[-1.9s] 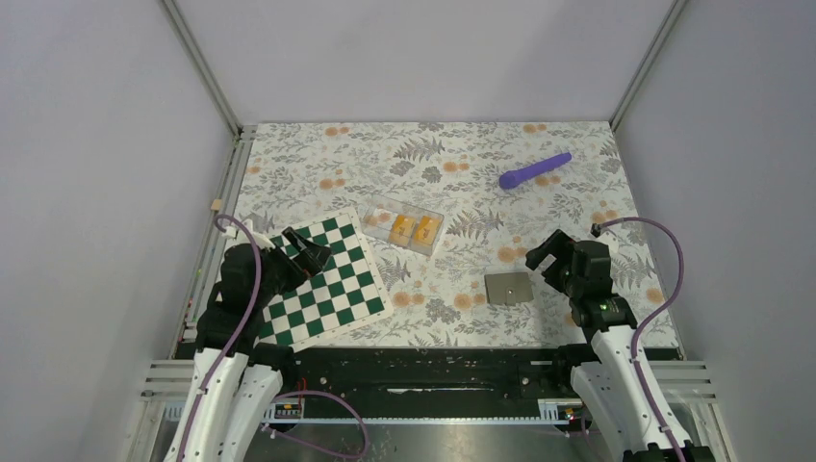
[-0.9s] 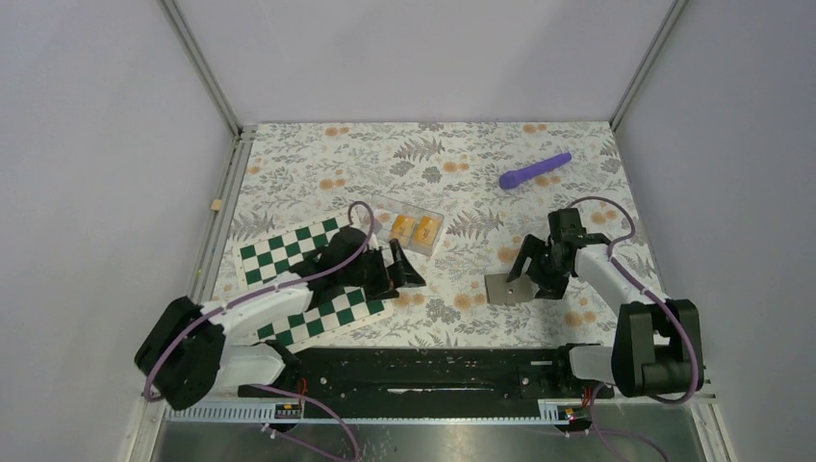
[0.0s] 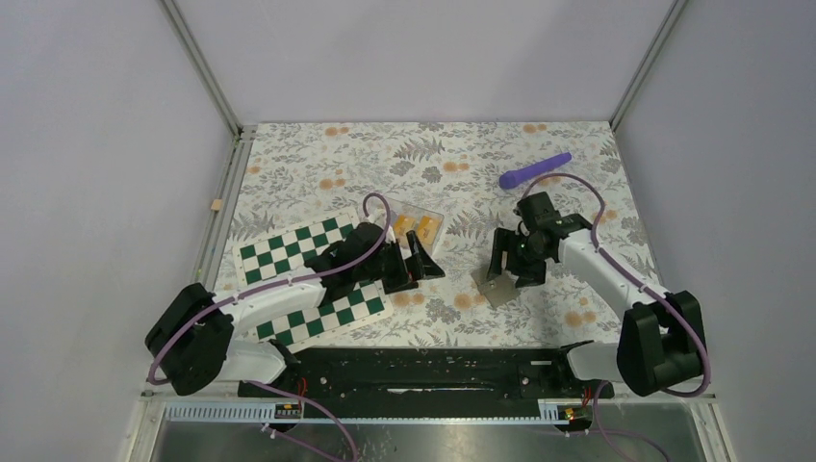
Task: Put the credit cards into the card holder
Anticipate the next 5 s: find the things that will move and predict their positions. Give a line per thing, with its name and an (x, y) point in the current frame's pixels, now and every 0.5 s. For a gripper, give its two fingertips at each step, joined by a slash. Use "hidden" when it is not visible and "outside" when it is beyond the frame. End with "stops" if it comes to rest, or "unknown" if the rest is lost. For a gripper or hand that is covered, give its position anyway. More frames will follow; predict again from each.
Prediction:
grey card holder with blue sleeves: (495, 285) (486, 284) (477, 283) (472, 283) (466, 282) (451, 281) (423, 289) (420, 297) (423, 299) (430, 301) (438, 305)
robot's left gripper: (418, 283)/(443, 273) (420, 292)/(446, 281) (419, 294)/(446, 283) (447, 283)/(465, 276) (457, 284)/(457, 284) (439, 277)/(440, 277) (410, 288)/(411, 288) (406, 296)/(406, 296) (409, 297)/(410, 296) (406, 299)/(410, 296) (384, 290)/(416, 284)
robot's right gripper: (489, 278)/(515, 284) (487, 274)/(510, 281) (470, 286)/(493, 288) (476, 278)/(495, 287) (477, 288)/(480, 290) (470, 276)/(485, 283) (461, 290)/(470, 298) (439, 297)/(444, 304) (426, 302)/(430, 309) (427, 307)/(427, 307) (441, 312)/(441, 312)

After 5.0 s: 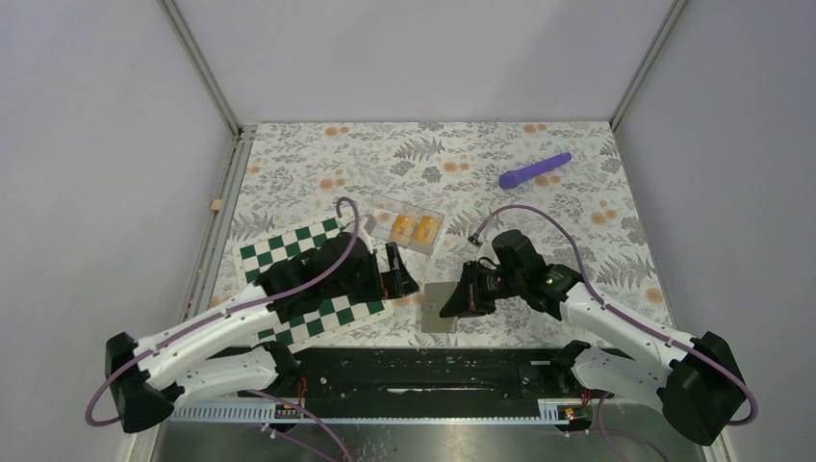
grey card holder with blue sleeves: (440, 308) (444, 311) (448, 315) (449, 316) (448, 317) (447, 317) (446, 317) (446, 318) (440, 309) (406, 273) (393, 302)
robot's left gripper: (384, 291)/(417, 287) (405, 301)/(441, 304) (422, 311)/(443, 314) (426, 313)/(434, 313) (393, 311)/(409, 311) (406, 309)/(425, 308) (423, 311)/(431, 311) (421, 318)/(426, 317) (421, 311)/(422, 311) (394, 272)/(395, 273) (379, 282)/(379, 283)
robot's right gripper: (442, 314)/(442, 314) (447, 320)/(447, 320) (450, 322)/(450, 322) (451, 323)/(451, 323) (450, 324)/(450, 324) (449, 324)/(449, 324) (448, 325)/(448, 325) (448, 324)/(448, 324) (443, 320)/(453, 323) (442, 285)/(465, 279) (437, 274)/(455, 257)

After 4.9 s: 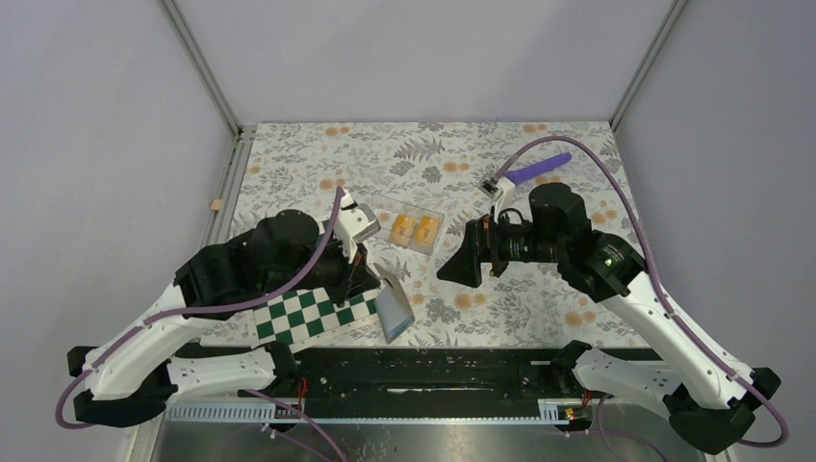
grey card holder with blue sleeves: (391, 304) (407, 293) (418, 284) (419, 284) (420, 282) (430, 294) (429, 301) stops
robot's left gripper: (379, 280)/(380, 281) (390, 283)/(391, 283) (403, 270)/(404, 271) (410, 266)/(411, 266) (376, 251)/(409, 263) (362, 282)/(395, 283) (373, 284)/(402, 283) (380, 288)/(403, 288) (368, 301)/(390, 300) (382, 302)/(402, 302) (384, 297)/(400, 297)
robot's right gripper: (438, 272)/(457, 256) (430, 280)/(446, 260) (415, 290)/(433, 268) (419, 277)/(425, 270) (430, 264)/(430, 264) (446, 273)/(446, 273) (440, 280)/(440, 280) stops

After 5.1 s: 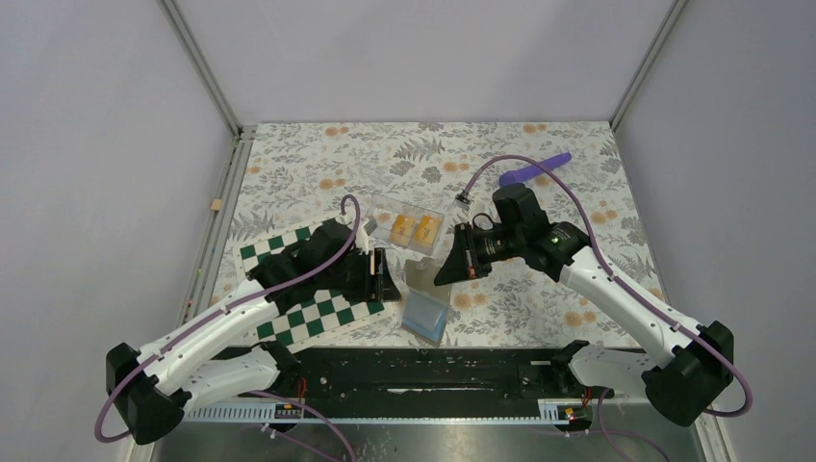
robot's left gripper: (382, 295)/(400, 296) (385, 302)/(403, 301) (397, 294)/(413, 295) (387, 301)/(405, 301) (394, 298)/(409, 298) (385, 305)/(403, 304) (391, 304)/(406, 304) (387, 304)/(404, 304) (389, 306)/(407, 306) (398, 301)/(412, 302) (387, 307)/(404, 307)

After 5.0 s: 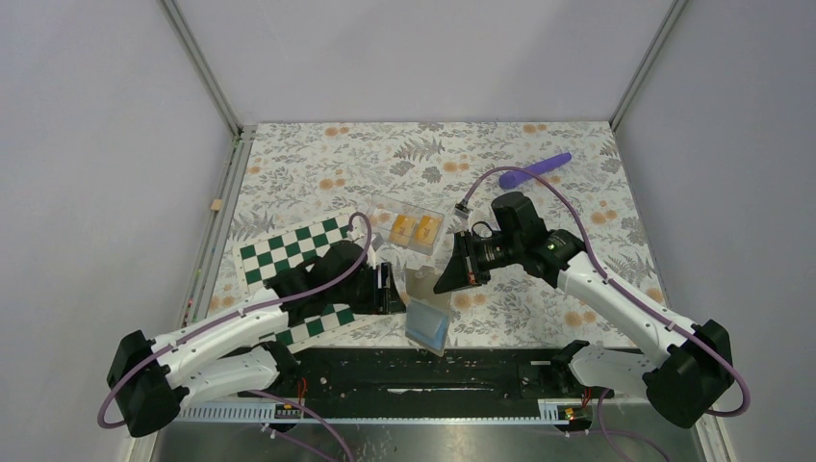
robot's left gripper: (387, 307)/(405, 308) (394, 308)/(409, 308) (398, 297)/(412, 297) (395, 293)/(409, 291) (377, 286)/(398, 286) (401, 296)/(427, 313) (407, 310)/(433, 329) (400, 310)/(422, 326) (387, 292)/(412, 305) (384, 285)/(411, 295) (391, 289)/(412, 296)

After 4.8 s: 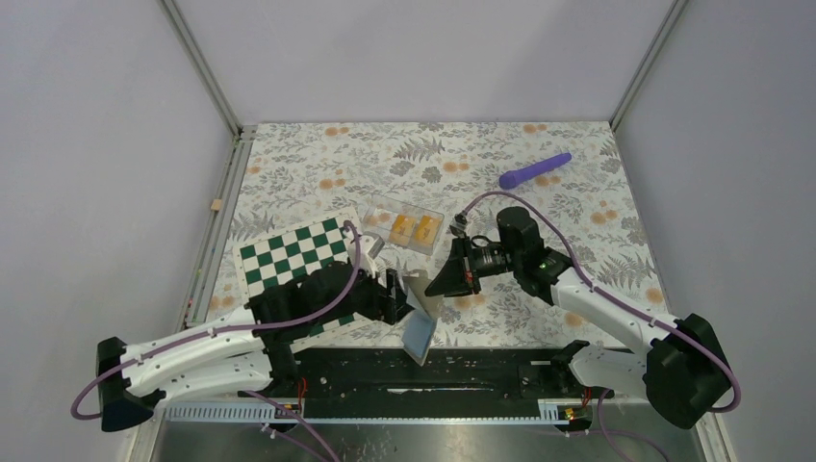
grey card holder with blue sleeves: (422, 317) (418, 317) (417, 319) (418, 309) (424, 310) (427, 317) (426, 324) (426, 326) (436, 309) (452, 302) (465, 302)
robot's left gripper: (390, 291)/(415, 301) (399, 288)/(414, 296) (411, 294)/(411, 295) (406, 285)/(406, 285) (416, 290)/(417, 290) (421, 297)/(421, 297) (424, 302)/(424, 303) (422, 308)/(422, 308) (386, 272)/(411, 283) (378, 266)/(407, 274) (381, 268)/(409, 277)
robot's right gripper: (426, 293)/(426, 293) (425, 289)/(425, 289) (428, 290)/(428, 290) (429, 281)/(434, 288) (439, 295)/(454, 294) (435, 305)/(443, 303) (432, 312)/(445, 299) (435, 317)/(435, 317) (437, 312)/(437, 312) (463, 291)/(463, 291) (474, 300)/(478, 303)

